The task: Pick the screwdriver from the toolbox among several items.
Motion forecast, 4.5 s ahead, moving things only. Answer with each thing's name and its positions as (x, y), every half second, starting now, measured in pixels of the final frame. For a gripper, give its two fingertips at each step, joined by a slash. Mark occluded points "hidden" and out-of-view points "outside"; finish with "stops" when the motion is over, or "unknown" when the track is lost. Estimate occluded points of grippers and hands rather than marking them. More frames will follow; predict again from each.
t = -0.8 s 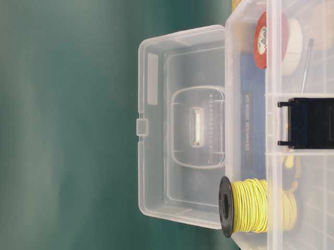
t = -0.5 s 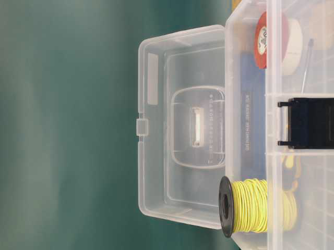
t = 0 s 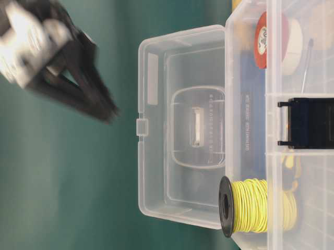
yellow and black screwdriver: (298, 130) (298, 130) (262, 122) (225, 115) (196, 108) hidden hidden hidden hidden hidden
robot gripper: (118, 112)/(111, 122) (234, 128)/(246, 150) (217, 129)/(224, 147) (200, 129)/(202, 145) (187, 130)/(184, 143) outside outside outside (176, 102)/(170, 108) outside

